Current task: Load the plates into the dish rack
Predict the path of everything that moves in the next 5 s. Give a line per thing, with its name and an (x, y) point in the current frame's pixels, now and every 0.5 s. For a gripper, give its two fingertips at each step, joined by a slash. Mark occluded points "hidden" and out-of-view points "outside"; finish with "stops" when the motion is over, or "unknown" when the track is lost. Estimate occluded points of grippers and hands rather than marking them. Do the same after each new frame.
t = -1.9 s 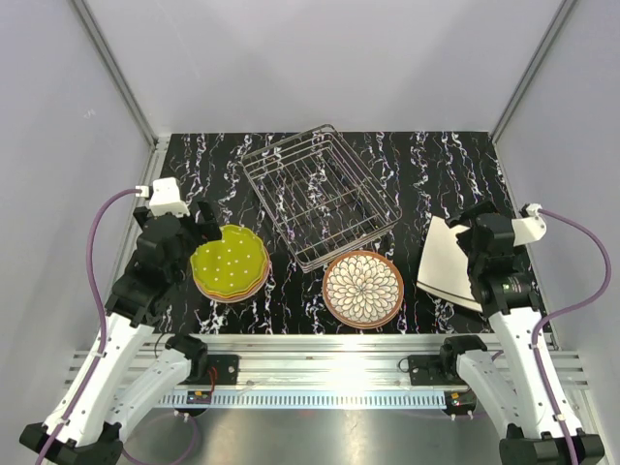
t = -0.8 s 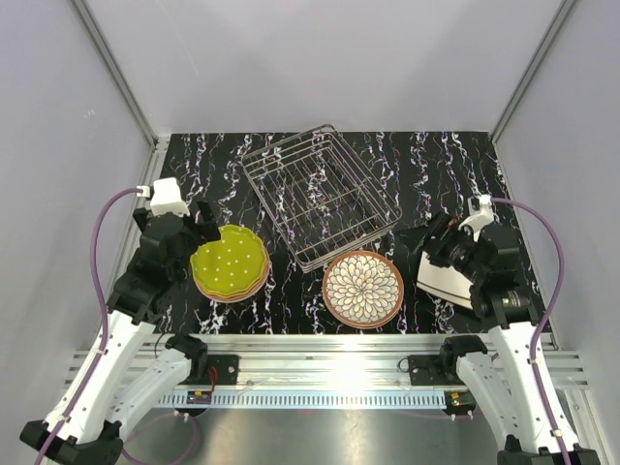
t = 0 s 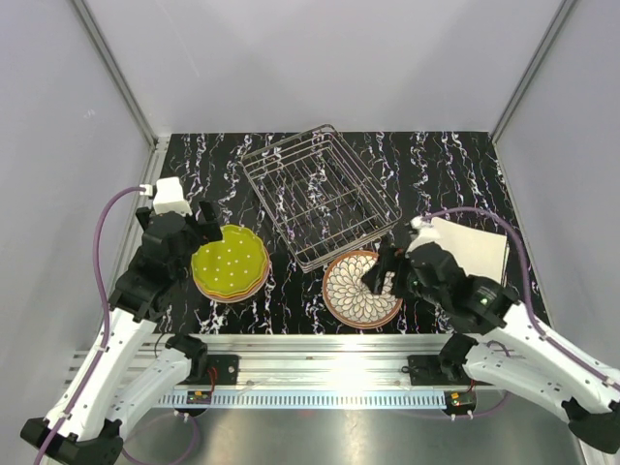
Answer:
robot's left gripper: (172, 220)/(211, 213) (174, 220)/(213, 213) (178, 219)/(217, 214) (181, 219)/(219, 214) (185, 220)/(224, 216) (186, 219)/(225, 216) (188, 219)/(226, 216) (188, 219)/(226, 216) (181, 220)/(220, 215) (154, 226)/(192, 211) (153, 226)/(192, 211)
robot's right gripper: (364, 277)/(392, 278) (404, 264)/(431, 275) (411, 258)/(430, 266) (405, 260)/(424, 266) (412, 263)/(430, 269) (413, 266)/(429, 271) (421, 264)/(421, 264) (407, 261)/(433, 267) (350, 255)/(369, 251) (253, 281)/(260, 271) (251, 254)/(264, 245)

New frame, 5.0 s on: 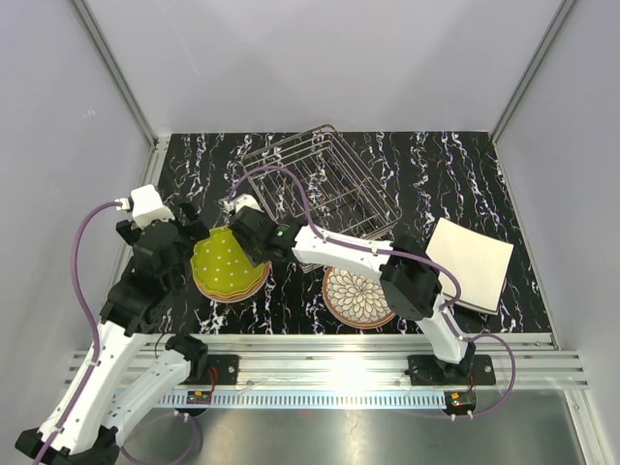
green polka-dot plate: (229, 260) (229, 260) (229, 260) (237, 261) (246, 262) (255, 263) (259, 261) (259, 262) (261, 266) (249, 266) (227, 272)
robot's left gripper: (154, 226)/(192, 211) (158, 225)/(197, 212) (161, 224)/(200, 212) (163, 224)/(202, 212) (185, 228)/(222, 219) (208, 256)/(237, 240) (218, 278)/(240, 261) (225, 279)/(240, 265) (231, 274)/(231, 274) (214, 271)/(214, 270) (185, 274)/(185, 274)
robot's right gripper: (255, 255)/(268, 246) (261, 257)/(268, 254) (265, 252)/(266, 252) (271, 248)/(271, 247) (278, 243)/(279, 243) (292, 250)/(293, 249) (292, 245)/(292, 245) (291, 247)/(292, 247) (293, 253)/(294, 253) (287, 259)/(288, 259) (257, 264)/(257, 264)

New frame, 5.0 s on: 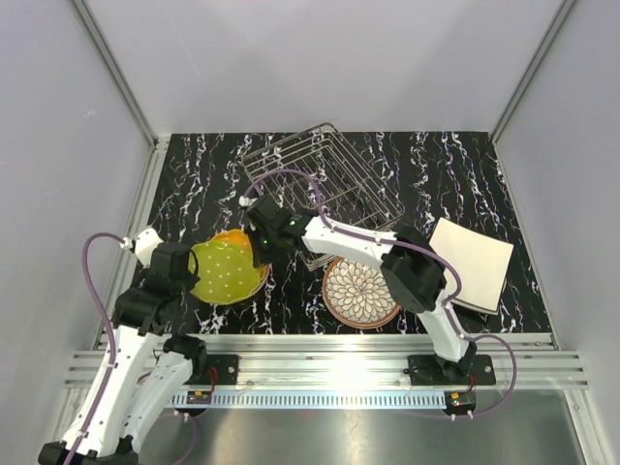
green polka-dot plate: (225, 272) (217, 272) (218, 274) (220, 275) (218, 273) (223, 267) (226, 265) (246, 241) (289, 180) (306, 201) (301, 204)
robot's left gripper: (184, 275)/(184, 275) (177, 273)/(177, 272) (180, 273)/(181, 272) (181, 271)/(181, 271) (183, 269)/(183, 269) (186, 267)/(186, 267) (190, 257)/(190, 257) (175, 234)/(203, 218) (154, 216)/(191, 200) (163, 234)/(200, 222) (162, 233)/(199, 221)
robot's right gripper: (256, 265)/(256, 265) (232, 275)/(247, 269) (220, 271)/(245, 258) (242, 267)/(265, 247) (222, 314)/(238, 279) (208, 301)/(226, 270) (217, 286)/(222, 279) (225, 279)/(230, 273) (278, 195)/(286, 191) (302, 204)/(308, 201) (299, 202)/(304, 200)

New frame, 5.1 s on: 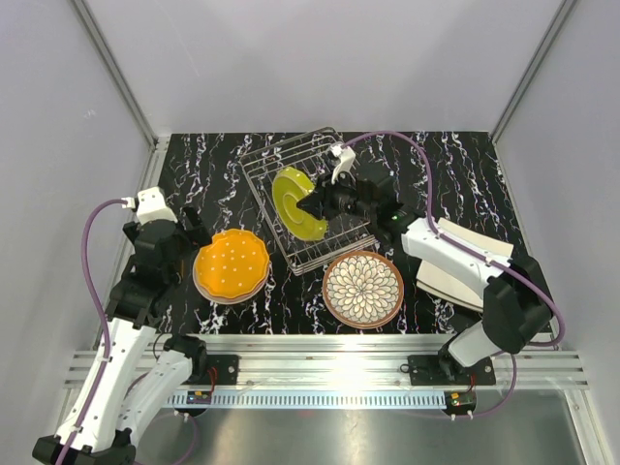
green polka-dot plate: (299, 203) (299, 196) (293, 198) (287, 202) (286, 203) (284, 205) (282, 206) (284, 208) (290, 210) (292, 214) (294, 217)
robot's left gripper: (162, 233)/(199, 221) (162, 233)/(199, 221) (162, 233)/(200, 221) (163, 233)/(200, 221) (163, 233)/(201, 221) (165, 233)/(202, 221) (196, 222)/(230, 215) (188, 224)/(224, 218) (197, 224)/(224, 219) (232, 223)/(250, 217) (247, 216)/(266, 209)
robot's right gripper: (298, 203)/(303, 200) (299, 195)/(304, 193) (293, 195)/(298, 193) (287, 197)/(292, 196) (286, 199)/(291, 197) (287, 201)/(291, 199) (281, 207)/(286, 204) (281, 206)/(286, 204) (288, 206)/(294, 205) (293, 208)/(298, 207) (294, 212)/(299, 212)

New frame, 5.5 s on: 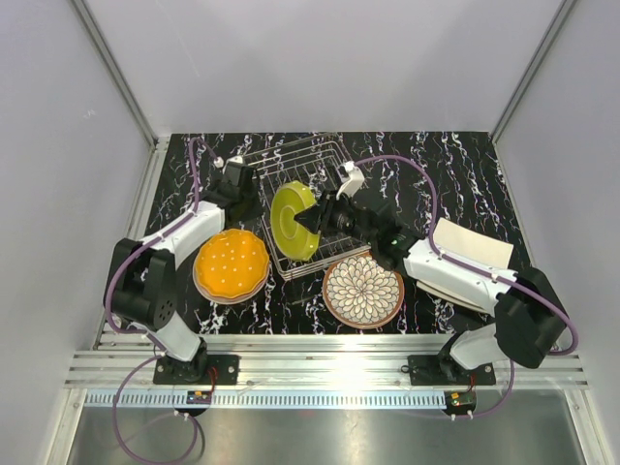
green polka-dot plate: (295, 221) (292, 216) (289, 214) (290, 208) (292, 200) (288, 205) (287, 211) stops
robot's left gripper: (257, 212)/(260, 211) (257, 212)/(258, 211) (257, 212)/(258, 211) (256, 211)/(257, 211) (256, 211)/(257, 211) (256, 211)/(257, 211) (256, 211)/(257, 211) (248, 211)/(269, 202) (240, 203)/(264, 190) (247, 203)/(268, 190) (251, 201)/(268, 189)
robot's right gripper: (296, 216)/(301, 215) (294, 210)/(299, 210) (293, 208)/(298, 208) (292, 205)/(296, 206) (296, 195)/(301, 195) (288, 205)/(293, 205) (288, 204)/(293, 204) (298, 204)/(303, 205) (295, 202)/(299, 203) stops

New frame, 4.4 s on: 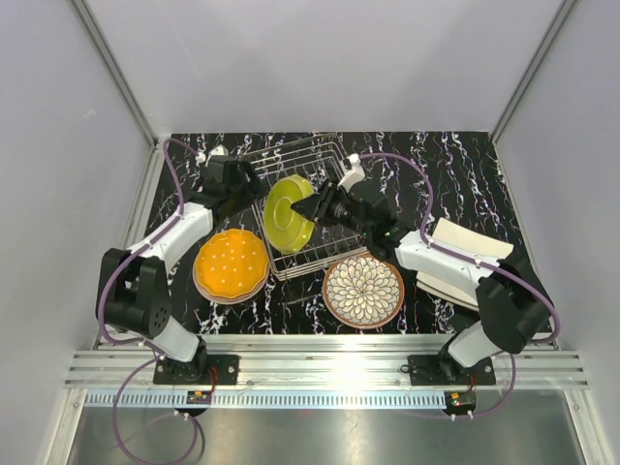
green polka-dot plate: (290, 214) (289, 214) (289, 214) (289, 213) (289, 212) (286, 212) (284, 216) (278, 222) (272, 221) (269, 219) (266, 219)
robot's left gripper: (245, 204)/(267, 190) (251, 201)/(268, 189) (250, 201)/(268, 189) (249, 202)/(271, 188) (249, 195)/(273, 179) (248, 191)/(272, 175) (248, 193)/(273, 176) (245, 195)/(269, 178) (215, 189)/(244, 173) (191, 213)/(225, 201) (187, 216)/(221, 204)
robot's right gripper: (293, 205)/(297, 206) (292, 205)/(296, 207) (292, 206)/(297, 207) (293, 207)/(298, 208) (293, 205)/(298, 206) (289, 202)/(294, 203) (287, 206)/(291, 207) (278, 215)/(283, 214) (262, 220)/(269, 218) (251, 217)/(272, 212) (252, 215)/(259, 213)

